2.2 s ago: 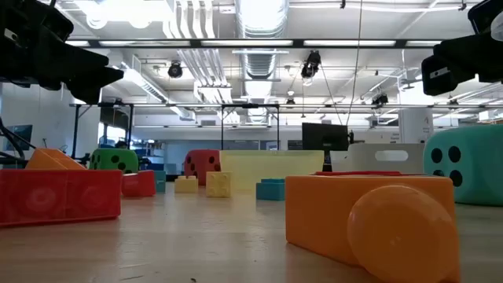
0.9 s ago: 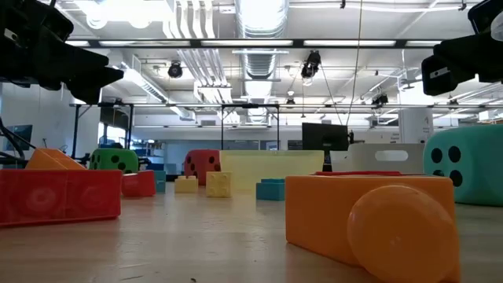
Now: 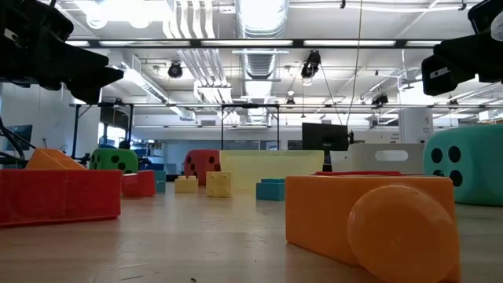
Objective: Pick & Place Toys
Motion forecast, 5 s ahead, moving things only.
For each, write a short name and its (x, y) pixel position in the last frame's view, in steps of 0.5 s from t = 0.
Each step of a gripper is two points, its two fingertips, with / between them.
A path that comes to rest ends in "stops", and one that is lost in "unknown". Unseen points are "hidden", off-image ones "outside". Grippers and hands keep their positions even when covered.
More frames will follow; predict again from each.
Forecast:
robot's left gripper: (122, 76)/(106, 64) (122, 76)/(106, 63) (122, 73)/(107, 58) (125, 61)/(114, 37) (126, 45)/(115, 20) (125, 79)/(120, 59) (116, 81)/(114, 62) (88, 117)/(80, 113) (41, 126)/(51, 127) (39, 136)/(51, 142) (51, 139)/(64, 145)
robot's right gripper: (439, 50)/(435, 53) (439, 50)/(435, 53) (438, 23)/(433, 26) (440, 2)/(435, 4) outside outside/(379, 2) (367, 3)/(365, 5) (368, 2)/(366, 4) (368, 1)/(366, 4) outside outside

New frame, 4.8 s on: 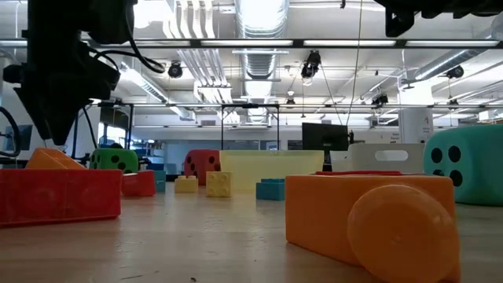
orange toy block: (55, 168) (55, 168) (54, 168) (53, 168) (62, 160) (73, 150) (84, 139) (181, 75) (225, 104) (246, 123) (249, 136)
robot's left gripper: (49, 138)/(60, 144) (51, 139)/(63, 145) (37, 150)/(49, 157) (38, 152)/(50, 158) (34, 164)/(44, 170) (40, 166)/(40, 166) (78, 138)/(78, 138) (173, 88)/(173, 88) (217, 113)/(217, 113) (249, 129)/(249, 129) (249, 133)/(249, 133)
robot's right gripper: outside outside (360, 5)/(358, 7) (344, 14)/(333, 22) (340, 9)/(329, 18) (340, 11)/(329, 20) (341, 12)/(329, 23) (333, 20)/(330, 35) (337, 37)/(336, 56) (341, 33)/(338, 54) (340, 27)/(336, 47)

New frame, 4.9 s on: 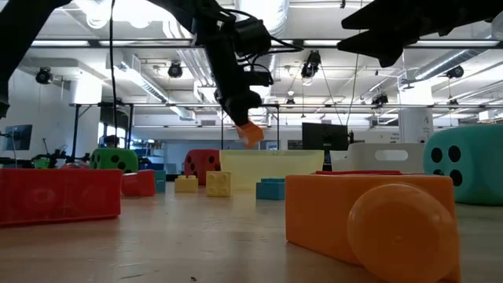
orange toy block: (249, 134) (247, 147) (245, 161) (242, 170) (240, 173) stops
robot's left gripper: (247, 131)/(247, 131) (253, 148)/(253, 148) (247, 162)/(247, 162) (244, 165)/(244, 165) (243, 166)/(243, 166) (241, 166)/(241, 166) (241, 163)/(240, 166) (241, 158)/(241, 164) (231, 139)/(231, 145) (212, 103)/(218, 106) (204, 117)/(211, 122)
robot's right gripper: (340, 28)/(336, 48) (340, 29)/(336, 49) (340, 30)/(336, 50) (341, 35)/(337, 53) stops

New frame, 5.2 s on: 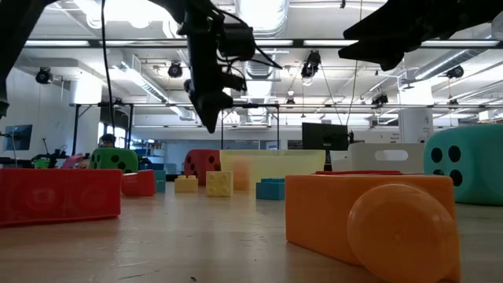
red foam die: (203, 167) (203, 167) (203, 167) (203, 167) (202, 166) (202, 166) (197, 163) (191, 152) (202, 106) (223, 72) (241, 43)
robot's left gripper: (206, 126)/(211, 133) (207, 140)/(213, 145) (206, 140)/(214, 150) (201, 149)/(208, 163) (198, 157)/(204, 171) (197, 160)/(202, 169) (189, 151)/(193, 157) (184, 135)/(187, 138) (192, 91)/(194, 90) (209, 57)/(211, 54) (223, 21)/(223, 19)
robot's right gripper: (342, 39)/(338, 56) (343, 39)/(338, 56) (343, 40)/(338, 57) (343, 39)/(338, 57) (343, 39)/(338, 57) (343, 39)/(338, 57) (343, 40)/(338, 57) (344, 44)/(339, 60) (351, 52)/(339, 64) (319, 31)/(310, 34) (285, 9)/(279, 10)

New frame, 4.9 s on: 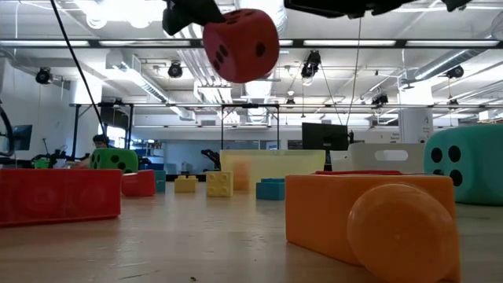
red foam die: (240, 46) (244, 31) (251, 20) (220, 20) (224, 45) (247, 140) (238, 158) (233, 163) stops
yellow four-stud block: (219, 184) (219, 184) (219, 184) (219, 184) (219, 184) (219, 184) (181, 183) (177, 183) stops
teal toy block: (272, 189) (272, 189) (272, 189) (272, 189) (272, 189) (281, 189) stops
robot's left gripper: (220, 28)/(221, 25) (221, 9)/(221, 9) outside outside (223, 14)/(223, 14) (222, 30)/(222, 30) (215, 36)/(215, 36) (198, 50)/(198, 50) (183, 35)/(183, 35) (163, 37)/(163, 37) (148, 47)/(148, 47)
robot's right gripper: (288, 2)/(283, 6) (273, 15)/(268, 9) (273, 16)/(268, 12) (252, 27)/(252, 25) (258, 39)/(257, 37) (256, 25)/(256, 25) (258, 27)/(258, 27) (258, 26)/(258, 26) (227, 62)/(218, 55) (212, 101)/(212, 81) (229, 144)/(223, 123)

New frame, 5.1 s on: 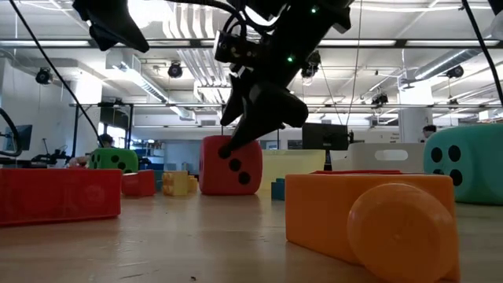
red foam die: (230, 165) (225, 166) (224, 165) (237, 142) (260, 105) (317, 33) hidden hidden hidden hidden hidden
robot's right gripper: (230, 147)/(223, 124) (231, 181)/(223, 154) (230, 179)/(229, 166) (232, 163)/(232, 151) (251, 98)/(252, 96) outside/(326, 5) outside outside outside outside outside

